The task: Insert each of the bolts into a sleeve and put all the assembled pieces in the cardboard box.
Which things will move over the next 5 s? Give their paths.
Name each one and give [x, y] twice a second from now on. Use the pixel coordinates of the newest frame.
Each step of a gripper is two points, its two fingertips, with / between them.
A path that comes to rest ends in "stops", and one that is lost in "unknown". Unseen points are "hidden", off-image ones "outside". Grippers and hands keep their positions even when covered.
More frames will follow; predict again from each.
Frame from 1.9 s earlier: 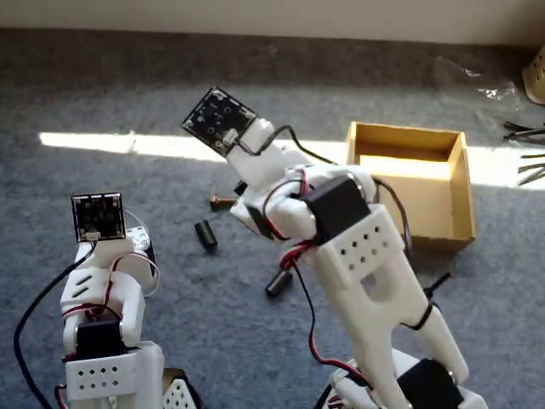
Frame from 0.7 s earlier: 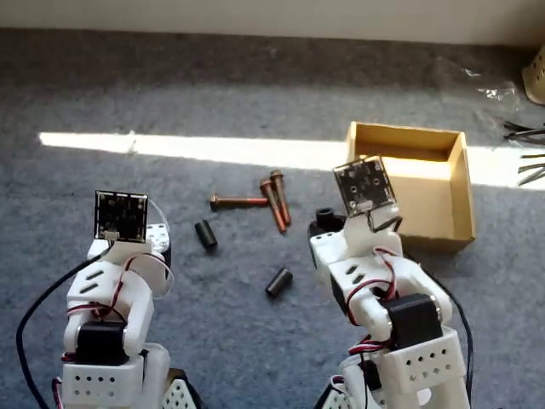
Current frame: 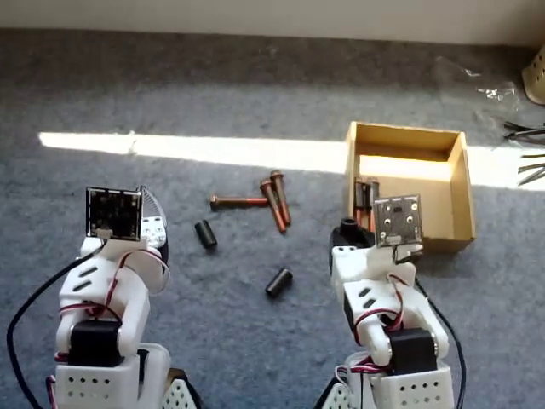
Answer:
black sleeve: [348, 228] [348, 231] [348, 232] [345, 237] [338, 238] stops
copper bolt: [239, 202] [239, 202] [239, 202] [239, 202] [239, 202] [239, 203] [239, 204] [239, 204] [240, 205] [235, 218] [234, 242]
black sleeve: [206, 234] [206, 234] [206, 234] [206, 234] [206, 234] [206, 234] [206, 234] [206, 234] [206, 234] [204, 235] [194, 239]
left gripper: [138, 187]/[144, 187] [182, 179]/[188, 180] [217, 186]/[223, 193] [219, 192]/[223, 207] [221, 188]/[224, 213] [222, 188]/[225, 214] [223, 190]/[225, 214] [220, 193]/[220, 215] [221, 198]/[221, 217] [218, 211]/[216, 223] [216, 230]/[212, 246]
right gripper: [338, 231]/[359, 228] [338, 233]/[359, 232] [338, 235]/[358, 233] [335, 240]/[355, 238] [327, 243]/[348, 239] stops

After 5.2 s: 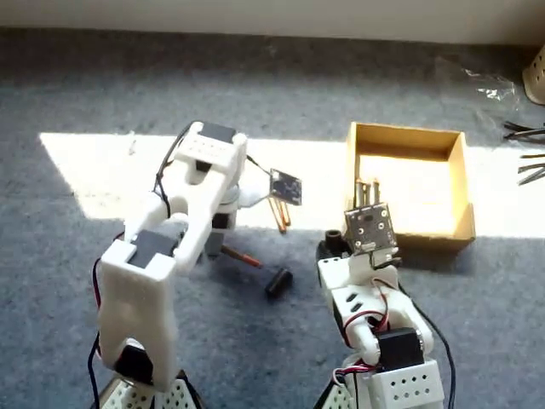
copper bolt: [236, 254] [244, 262] [248, 256] [249, 257] [246, 263] stops
left gripper: [217, 239]/[211, 257] [229, 245]/[221, 261] [232, 240]/[226, 254] [234, 240]/[228, 254] [242, 226]/[237, 245] [243, 212]/[256, 223] [233, 225]/[260, 240] [227, 230]/[256, 247] [222, 233]/[252, 247] [224, 233]/[254, 244] [219, 248]/[244, 246]

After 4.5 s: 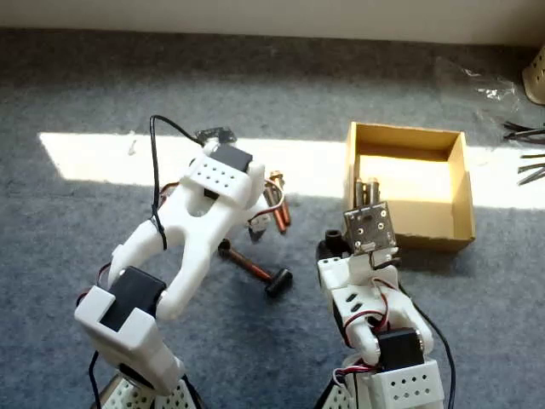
copper bolt: [245, 262] [245, 262] [246, 263] [249, 257] [250, 256] [244, 257] [238, 254] [228, 241] [224, 234] stops
left gripper: [224, 233]/[254, 244] [219, 248]/[244, 246] [219, 258]/[236, 249] [224, 254]/[235, 244] [225, 252]/[235, 243] [220, 252]/[230, 243] [222, 242]/[234, 236] [223, 223]/[236, 224] [223, 215]/[237, 220] stops

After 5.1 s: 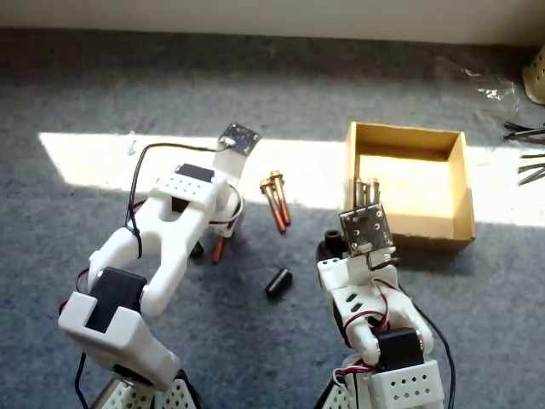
black sleeve: [333, 240] [333, 240] [333, 240] [333, 240] [333, 240] [323, 239] [295, 232] [267, 234] [257, 224] [237, 234] [247, 223]
copper bolt: [224, 234] [217, 230] [213, 227] [214, 226] [214, 226] [213, 209] [219, 186] [223, 166] [208, 159] [193, 169] [204, 177]
black sleeve: [192, 244] hidden hidden [178, 240] [178, 240] [178, 240] hidden [178, 240] hidden hidden hidden
left gripper: [219, 216]/[238, 222] [215, 211]/[235, 220] [212, 208]/[231, 217] [212, 208]/[228, 214] [214, 207]/[227, 213] [214, 189]/[227, 195] [220, 165]/[233, 171] [216, 150]/[229, 156] [200, 144]/[213, 147] [181, 150]/[201, 151] [186, 157]/[204, 154]
right gripper: [323, 245]/[343, 240] [323, 245]/[343, 240] [323, 245]/[343, 240] [323, 245]/[343, 240] [323, 245]/[343, 240] [313, 243]/[333, 238] [286, 236]/[305, 228] [258, 239]/[276, 228] [247, 228]/[266, 217] [226, 238]/[244, 226] [236, 226]/[255, 215]

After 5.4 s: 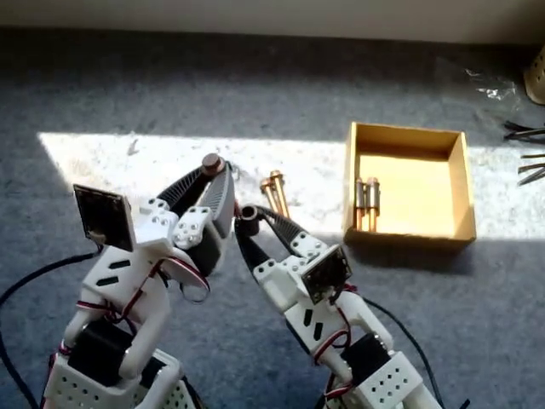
black sleeve: [250, 220] [248, 225] [247, 228] [247, 229] [250, 228] [251, 227] [254, 224] [261, 225] [277, 229] [293, 233] [328, 223]
copper bolt: [227, 188] [230, 191] [232, 194] [236, 200] [244, 211] [248, 217] [252, 221] [261, 221] [277, 227] [293, 233] [328, 223]
left gripper: [209, 167]/[228, 164] [213, 170]/[232, 167] [215, 173]/[235, 171] [221, 180]/[240, 179] [233, 193]/[252, 193] [238, 199]/[256, 198] [242, 202]/[272, 212] [235, 197]/[277, 217] [212, 189]/[240, 200] [190, 181]/[202, 184] [173, 179]/[179, 180]
right gripper: [238, 222]/[258, 211] [237, 227]/[257, 216] [236, 230]/[255, 219] [237, 231]/[256, 219] [240, 230]/[259, 218] [242, 230]/[260, 218] [244, 227]/[262, 216] [252, 228]/[270, 217] [267, 232]/[287, 223] [283, 235]/[303, 229] [317, 223]/[338, 219]

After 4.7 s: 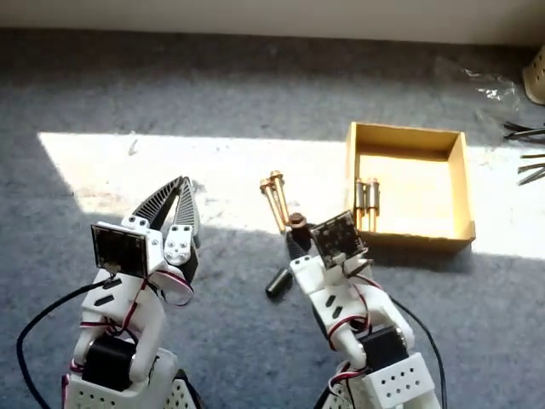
black sleeve: [300, 235] [342, 216] [368, 197] [391, 176] [390, 189] [388, 195] hidden hidden hidden hidden hidden
copper bolt: [300, 235] [342, 216] [368, 198] [391, 180] [390, 196] [388, 202] hidden hidden hidden hidden hidden
left gripper: [181, 177]/[187, 177] [165, 180]/[171, 181] [146, 185]/[152, 185] [148, 190]/[153, 190] [149, 192]/[154, 192] [150, 193]/[155, 193] [146, 191]/[152, 191] [141, 187]/[146, 187] [135, 184]/[140, 184] stops
right gripper: [290, 237]/[309, 231] [331, 216]/[353, 213] [357, 199]/[378, 196] [381, 176]/[400, 176] [381, 189]/[398, 189] [380, 195]/[398, 195] [374, 185]/[394, 184] [365, 167]/[388, 165] [357, 150]/[382, 146] [336, 154]/[362, 149] [305, 204]/[330, 197]

